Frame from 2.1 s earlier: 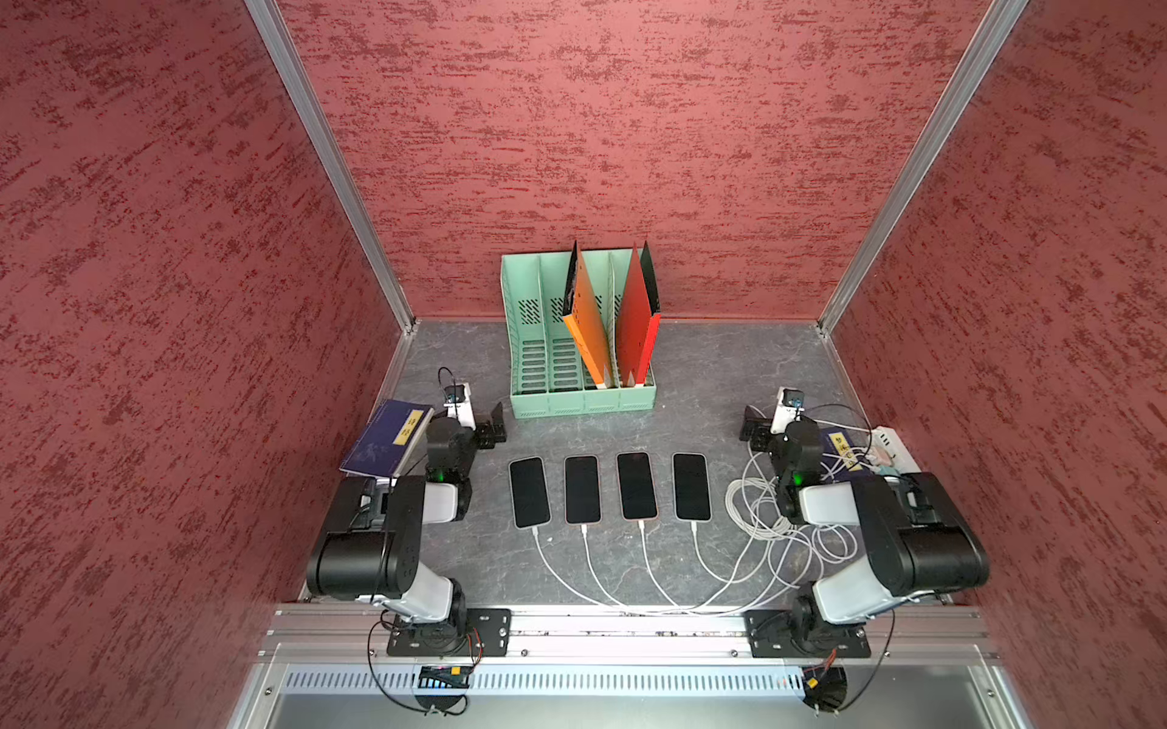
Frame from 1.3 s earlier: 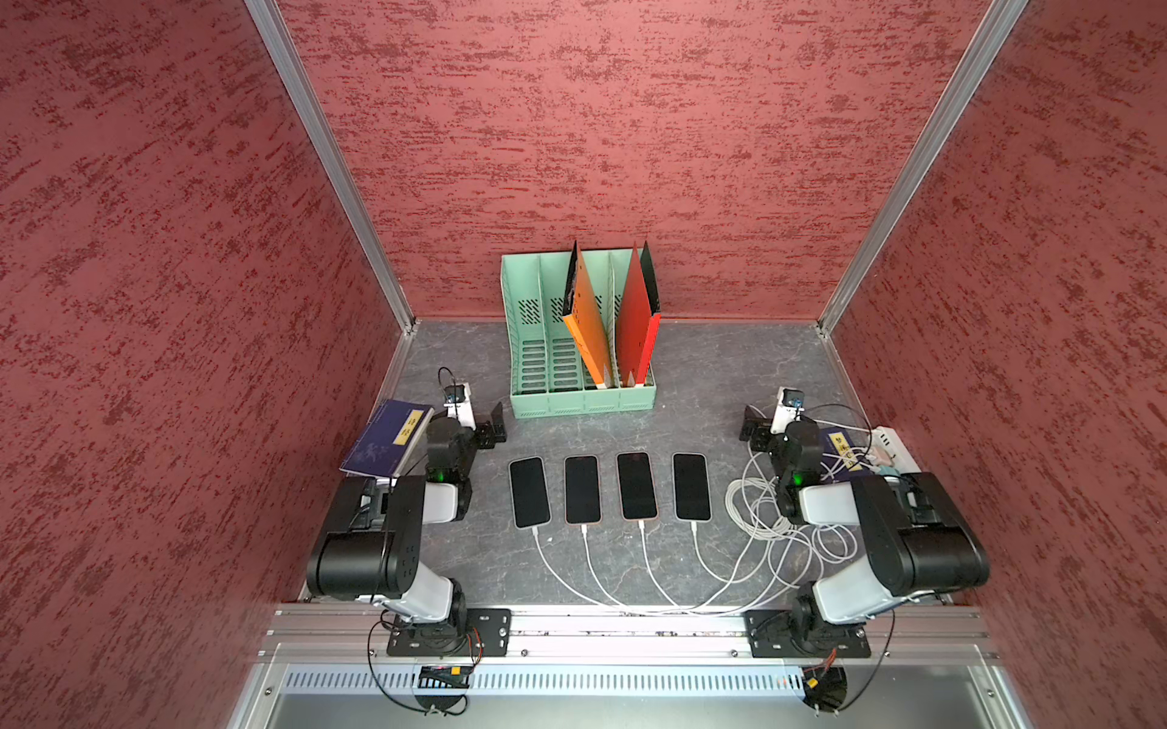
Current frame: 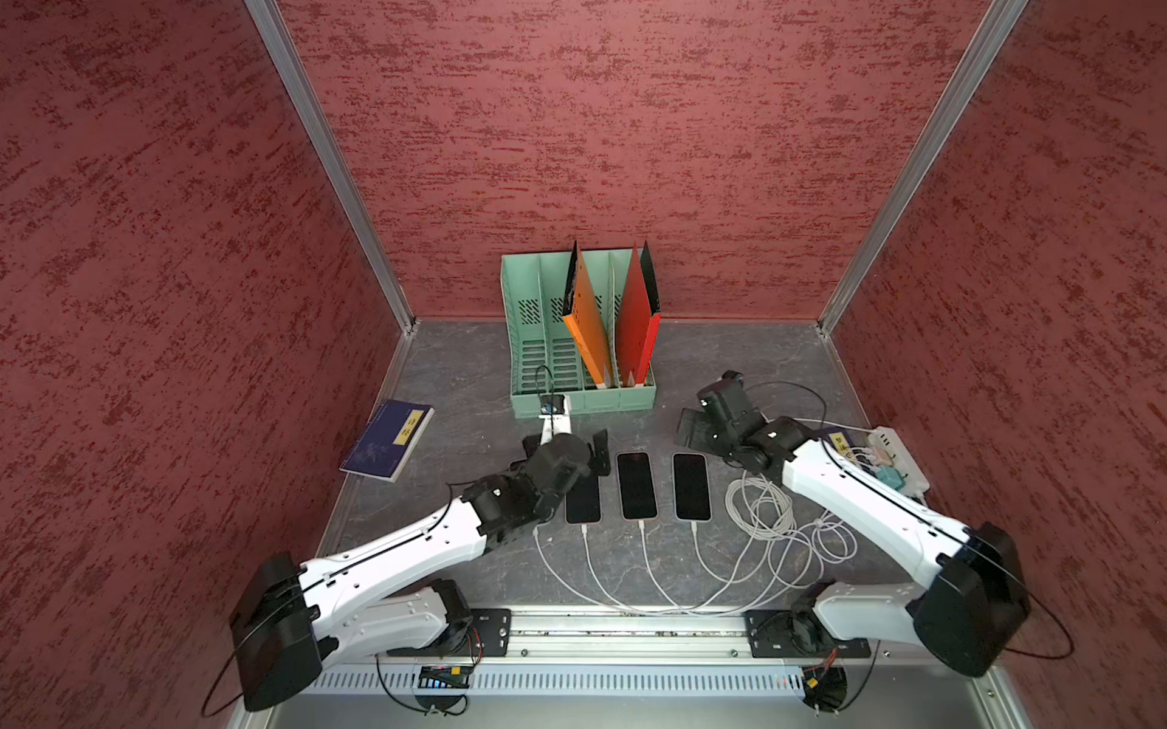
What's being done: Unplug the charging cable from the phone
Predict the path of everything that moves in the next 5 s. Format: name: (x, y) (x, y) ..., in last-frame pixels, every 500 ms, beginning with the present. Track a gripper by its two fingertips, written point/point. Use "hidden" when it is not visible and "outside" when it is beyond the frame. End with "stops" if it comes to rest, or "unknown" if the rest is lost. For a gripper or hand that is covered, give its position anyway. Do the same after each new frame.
black phone: (691, 487) (691, 487) (691, 487) (691, 487) (691, 487) (691, 487) (692, 485) (697, 478) (700, 471) (701, 466) (702, 461)
robot's left gripper: (556, 432)/(604, 432) (587, 466)/(634, 471) (593, 479)/(638, 481) (597, 483)/(642, 486) (596, 482)/(641, 486) (596, 483)/(640, 484) (596, 483)/(640, 482) (608, 482)/(648, 482) (657, 503)/(679, 509) (671, 515)/(689, 520) (684, 523)/(699, 528)
robot's right gripper: (682, 424)/(727, 435) (667, 476)/(711, 483) (668, 490)/(712, 496) (668, 495)/(712, 499) (668, 494)/(712, 498) (671, 496)/(711, 499) (675, 496)/(710, 499) (679, 482)/(715, 488) (683, 479)/(718, 486) (683, 472)/(718, 481) (684, 467)/(719, 478)

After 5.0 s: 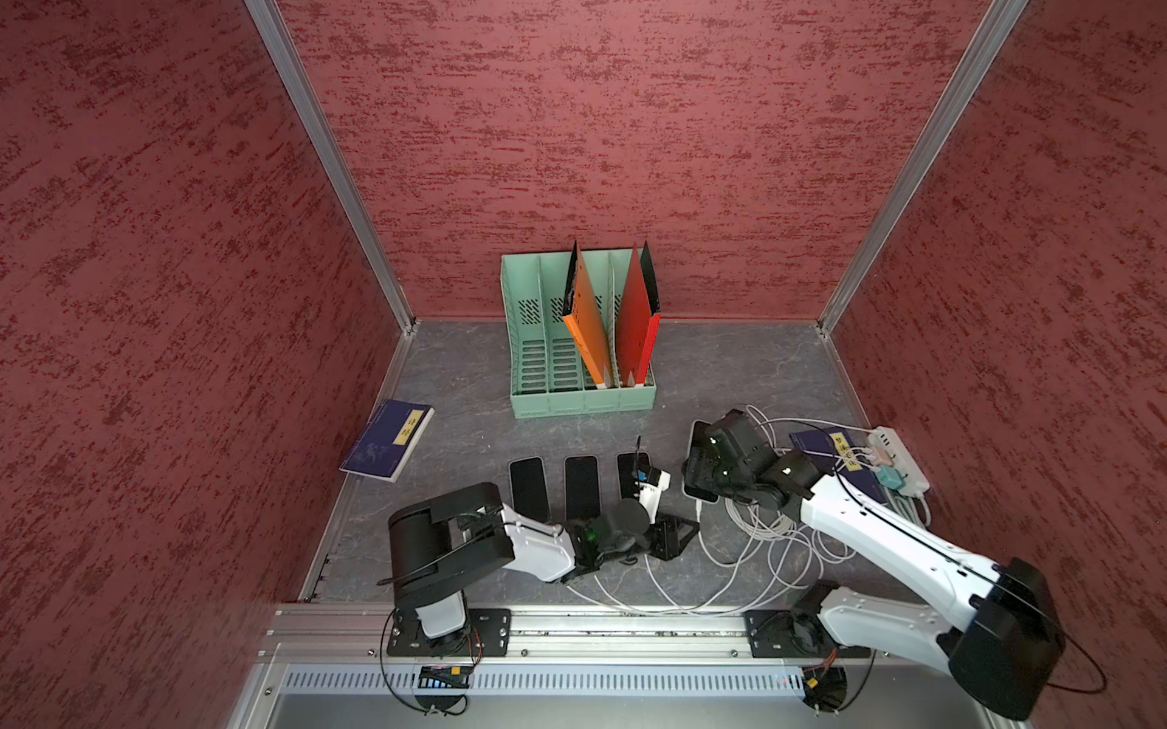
black phone: (702, 461) (704, 461) (707, 463) (714, 440) (712, 458) (695, 488) stops
robot's left gripper: (684, 523)/(699, 528) (703, 522)/(709, 524) (706, 526)/(709, 527) (714, 536)/(716, 538) (680, 497)/(720, 525) (580, 452)/(624, 456) (580, 482)/(623, 482) (573, 494)/(617, 489) (550, 505)/(593, 495) (563, 506)/(604, 498) (572, 507)/(613, 500)
robot's right gripper: (684, 467)/(719, 478) (685, 466)/(719, 478) (689, 468)/(724, 479) (695, 442)/(730, 456) (691, 464)/(725, 475) (675, 500)/(711, 505) (670, 497)/(715, 502) (626, 474)/(673, 473) (616, 492)/(661, 489) stops

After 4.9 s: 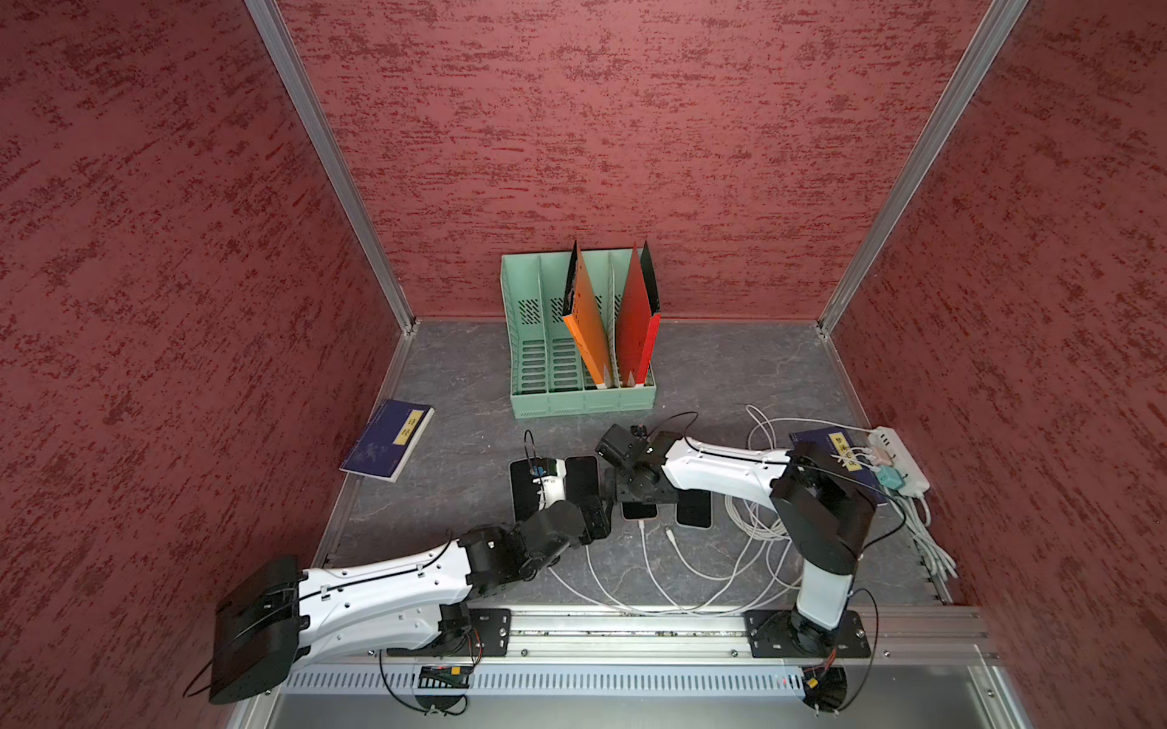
black phone: (636, 485) (638, 485) (642, 486) (645, 475) (651, 475) (653, 473) (656, 470) (655, 470) (658, 464) (663, 461) (661, 473)
robot's left gripper: (570, 507)/(611, 501) (575, 508)/(616, 503) (598, 514)/(632, 513) (623, 524)/(645, 526) (633, 524)/(655, 526) (638, 533)/(658, 535) (645, 531)/(658, 532) (648, 530)/(654, 530) (651, 529)/(653, 530) (653, 531)/(666, 534) (606, 501)/(636, 508)
robot's right gripper: (615, 492)/(658, 490) (621, 494)/(656, 492) (626, 494)/(660, 494) (628, 481)/(663, 484) (631, 480)/(667, 485) (631, 478)/(666, 485) (636, 476)/(671, 484) (634, 474)/(669, 484) (638, 468)/(672, 480) (641, 454)/(675, 465) (642, 479)/(676, 484)

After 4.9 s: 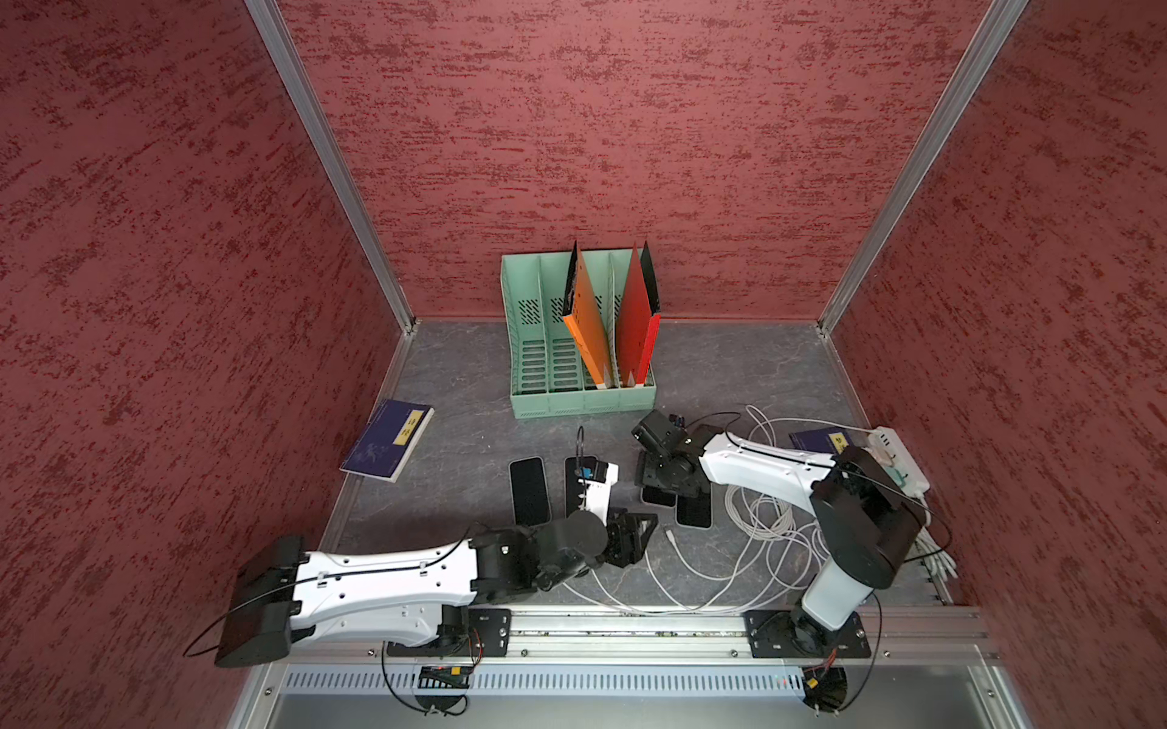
black phone: (662, 472) (657, 475) (650, 482) (644, 487) stops
robot's left gripper: (628, 512)/(656, 520) (579, 490)/(609, 493) (575, 489)/(607, 492) (566, 490)/(602, 491) (558, 497)/(603, 495) (551, 494)/(599, 490) (572, 495)/(618, 492) (563, 499)/(608, 493) (569, 502)/(603, 500) (572, 503)/(606, 501) (579, 493)/(613, 488)
robot's right gripper: (643, 475)/(677, 482) (638, 483)/(673, 485) (636, 489)/(671, 487) (624, 499)/(659, 496) (620, 501)/(665, 498) (635, 469)/(682, 474) (668, 473)/(715, 482) (662, 471)/(705, 479) (659, 474)/(696, 481) (625, 505)/(658, 504) (608, 533)/(636, 518)

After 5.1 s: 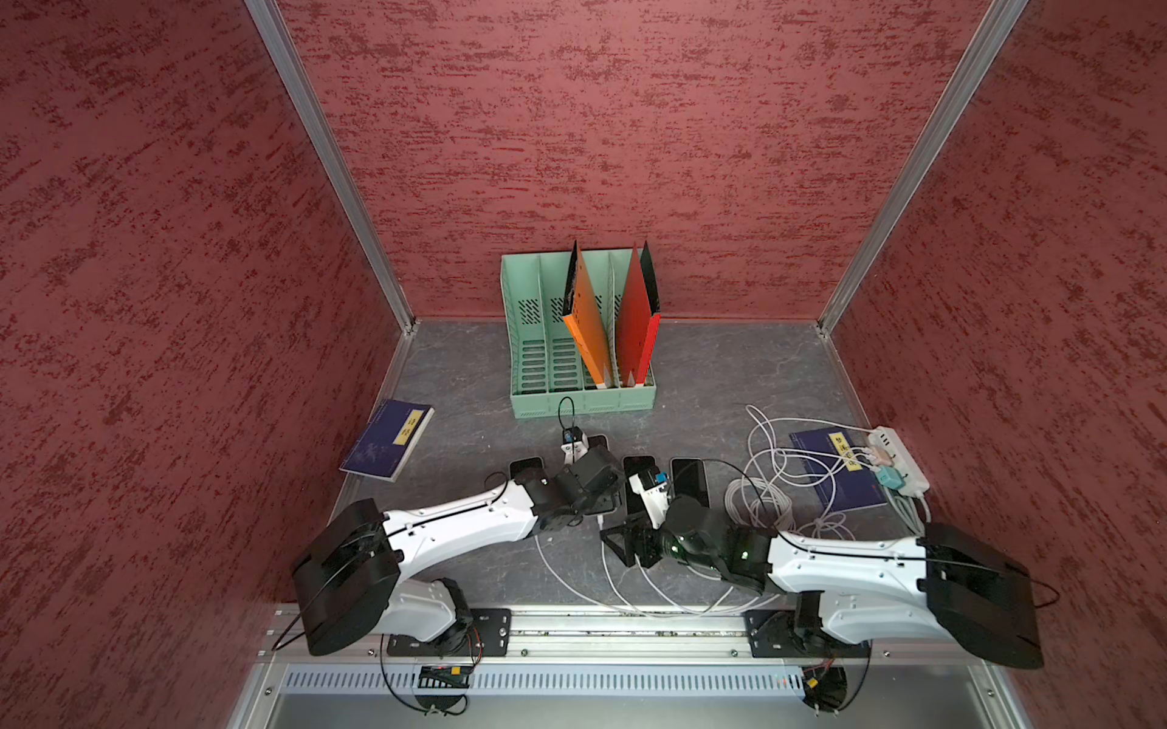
black phone: (594, 474) (593, 468) (590, 466) (589, 458) (588, 450) (583, 457) (582, 482) (581, 493) stops
robot's left gripper: (580, 490)/(615, 484) (579, 486)/(613, 479) (576, 487)/(611, 479) (575, 487)/(609, 479) (573, 472)/(607, 462) (561, 483)/(596, 474) (566, 500)/(601, 498) (560, 503)/(605, 499) (515, 495)/(560, 480) (514, 510)/(557, 496) (510, 507)/(553, 492)
robot's right gripper: (601, 536)/(626, 522) (593, 538)/(607, 531) (597, 535)/(602, 533) (600, 534)/(601, 534) (599, 538)/(600, 538) (603, 541)/(619, 535) (635, 506)/(668, 503) (647, 495)/(687, 494) (657, 470)/(701, 474) (629, 462)/(673, 464) (627, 470)/(670, 471)

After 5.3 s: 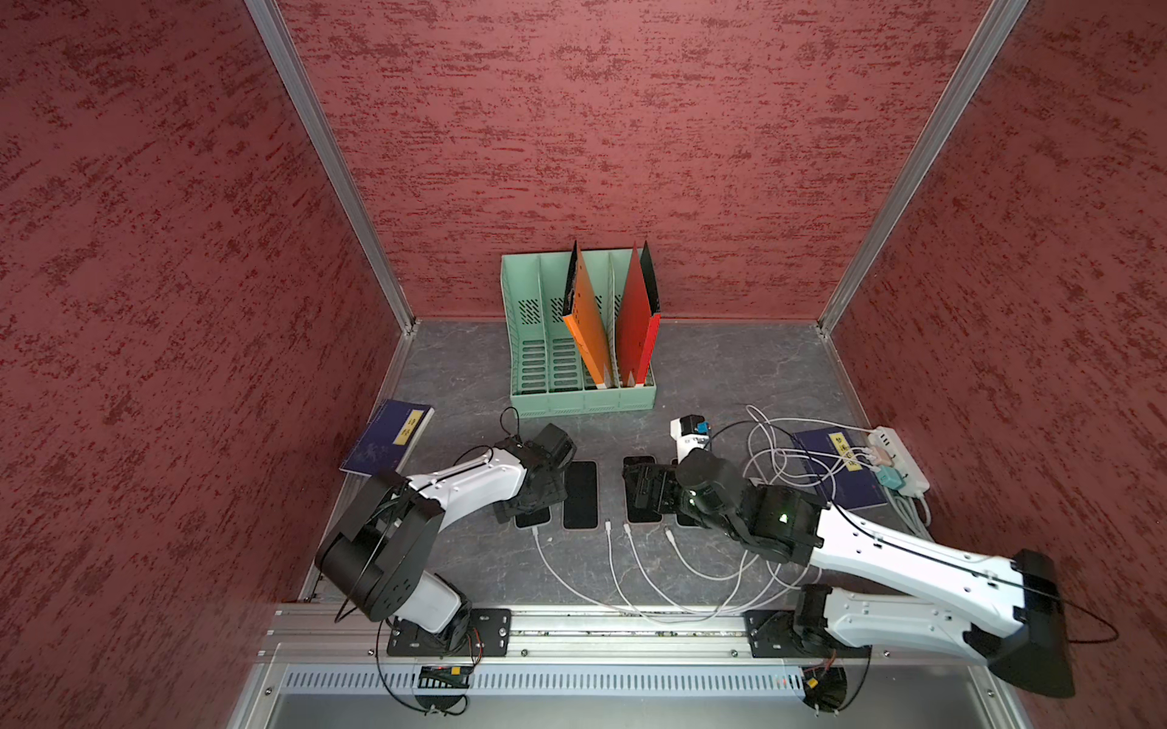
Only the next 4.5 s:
black phone: (529, 492) (531, 490) (532, 485) (531, 475) (529, 470) (526, 467) (523, 467) (519, 464) (511, 459) (499, 471)
robot's left gripper: (509, 509)/(550, 495) (516, 506)/(549, 495) (519, 499)/(552, 485) (519, 492)/(551, 475) (518, 488)/(549, 471) (516, 488)/(547, 470) (512, 488)/(544, 470) (510, 487)/(540, 468) (502, 481)/(533, 462) (483, 495)/(514, 473)
robot's right gripper: (624, 472)/(667, 472) (614, 480)/(656, 480) (588, 494)/(632, 487) (557, 522)/(588, 506) (547, 533)/(562, 521) (545, 539)/(557, 528) (547, 536)/(554, 531) (547, 534)/(549, 533) (547, 539)/(549, 537) (536, 543)/(549, 532)

